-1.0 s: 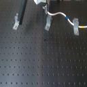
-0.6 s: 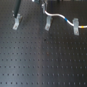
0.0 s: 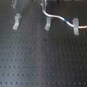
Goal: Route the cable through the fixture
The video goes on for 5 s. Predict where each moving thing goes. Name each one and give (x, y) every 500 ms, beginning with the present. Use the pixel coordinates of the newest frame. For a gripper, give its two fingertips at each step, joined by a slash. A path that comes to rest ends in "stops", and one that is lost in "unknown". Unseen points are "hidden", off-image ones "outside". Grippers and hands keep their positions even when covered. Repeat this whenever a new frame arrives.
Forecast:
white cable with colored bands: (63, 19) (64, 17) (67, 13) (66, 15) (64, 17) (63, 18) (63, 20) (63, 20) (64, 23) (63, 23) (63, 23)
robot gripper: (43, 12)/(45, 12) (46, 13)/(48, 13) (53, 13)/(55, 13) (50, 13)/(52, 13) (47, 12)/(49, 12) (46, 12)/(47, 13) (44, 13)/(46, 14) (45, 14)/(47, 15) (49, 15)/(50, 16) (47, 14)/(49, 15) (46, 13)/(48, 14)

